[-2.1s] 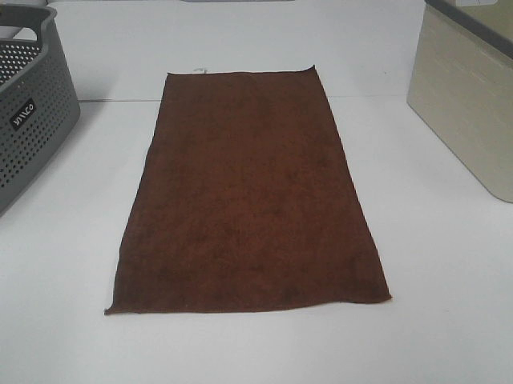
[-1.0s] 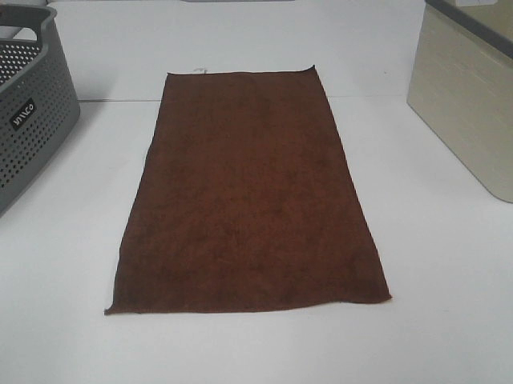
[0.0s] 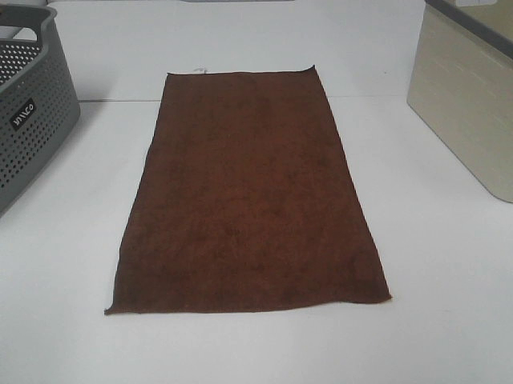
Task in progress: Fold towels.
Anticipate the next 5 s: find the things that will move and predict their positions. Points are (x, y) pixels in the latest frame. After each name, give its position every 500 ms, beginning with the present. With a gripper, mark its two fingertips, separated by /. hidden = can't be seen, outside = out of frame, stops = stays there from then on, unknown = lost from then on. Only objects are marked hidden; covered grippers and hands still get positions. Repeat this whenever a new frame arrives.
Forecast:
brown towel: (246, 200) (246, 200) (246, 200) (246, 200) (246, 200) (246, 200) (246, 200) (246, 200) (246, 200) (246, 198) (246, 220)
left gripper: outside outside outside outside outside outside (36, 220)/(8, 245) (103, 264)/(70, 284) (150, 267)/(114, 286) (168, 266)/(153, 274) (142, 302)/(130, 310)
right gripper: outside outside outside outside outside outside (465, 231)/(504, 251) (399, 245)/(440, 262) (374, 248)/(411, 266) (340, 264)/(359, 272) (361, 297)/(376, 305)

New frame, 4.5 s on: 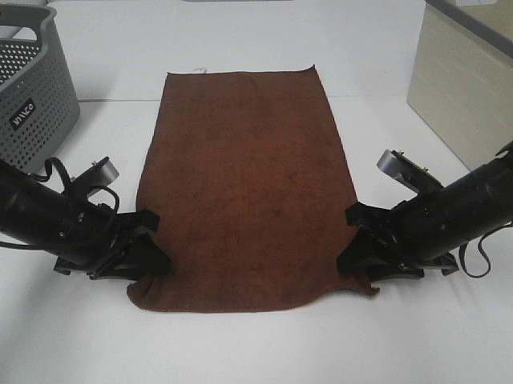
brown towel: (246, 198) (245, 222) (245, 246) (244, 251) (243, 218) (243, 184) (242, 162) (241, 158) (240, 156) (239, 156) (236, 156)
left gripper: (169, 266)/(155, 273) (140, 305)/(128, 313) (110, 343)/(100, 353) (100, 338)/(91, 347) (127, 245)/(119, 251) (154, 152)/(146, 155) (168, 97)/(161, 98) (165, 98)/(158, 100) (164, 106)/(156, 107) (160, 118)/(151, 119) (136, 101)/(127, 101)
right gripper: (338, 265)/(356, 273) (363, 299)/(377, 307) (387, 334)/(398, 342) (395, 326)/(403, 333) (369, 234)/(376, 239) (343, 142)/(349, 144) (324, 89)/(331, 90) (317, 93)/(327, 96) (311, 93)/(331, 99) (311, 91)/(343, 102) (313, 86)/(347, 99)

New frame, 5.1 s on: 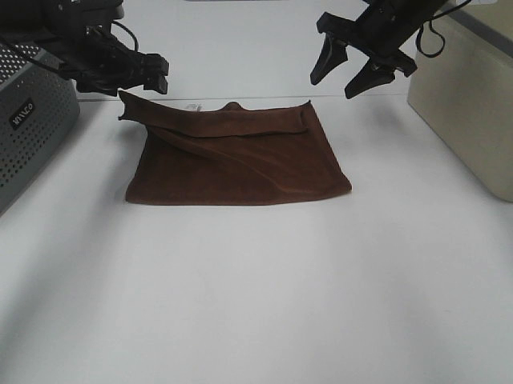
left gripper: (128, 94)/(120, 94) (131, 93)/(123, 94) (154, 91)/(125, 95) (170, 88)/(124, 93) (163, 83)/(115, 82) (155, 95)/(103, 95) (149, 113)/(101, 115) (146, 152)/(100, 159) (155, 175)/(113, 188) (164, 182)/(136, 190) (154, 190)/(143, 190)
right gripper: (313, 82)/(347, 96) (283, 52)/(310, 74) (278, 84)/(305, 105) (277, 108)/(305, 129) (281, 109)/(313, 131) (289, 101)/(324, 122) (297, 106)/(335, 127) (316, 143)/(359, 161) (325, 169)/(369, 184) (324, 175)/(355, 183) (330, 182)/(343, 181)

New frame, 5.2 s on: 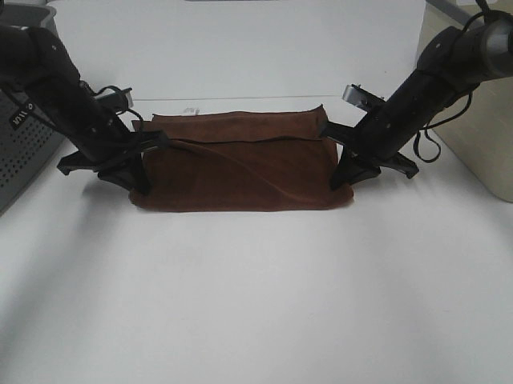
brown towel: (240, 163) (240, 185) (240, 163) (239, 162) (239, 161) (238, 160) (235, 158) (233, 156) (233, 155) (240, 154) (243, 154)
left gripper: (149, 192)/(139, 190) (126, 204)/(118, 202) (134, 153)/(125, 153) (150, 151)/(127, 155) (166, 149)/(129, 158) (183, 145)/(137, 157) (203, 135)/(171, 142) (223, 125)/(204, 126) (228, 95)/(210, 97) (212, 33)/(172, 49) (183, 0)/(132, 19)
right gripper: (333, 187)/(342, 183) (351, 212)/(361, 209) (343, 155)/(351, 154) (331, 146)/(353, 152) (318, 137)/(354, 150) (309, 129)/(356, 147) (312, 124)/(360, 142) (315, 120)/(364, 137) (303, 105)/(350, 127) (269, 74)/(309, 110) (201, 70)/(229, 121)

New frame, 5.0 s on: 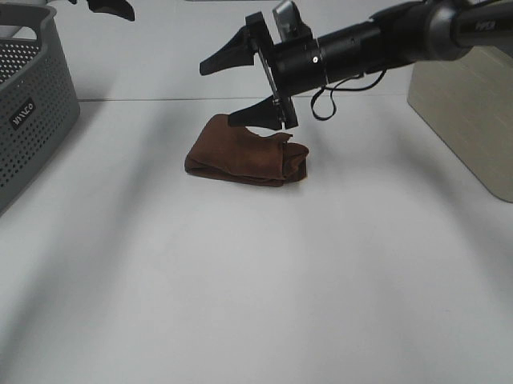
left gripper: (183, 0)/(132, 19) (176, 30)/(123, 44) outside outside outside outside outside outside outside outside outside
right gripper: (201, 70)/(229, 121) (228, 107)/(251, 151) (250, 62)/(293, 98) (356, 34)/(418, 50) (467, 54)/(511, 68) outside outside outside outside outside outside

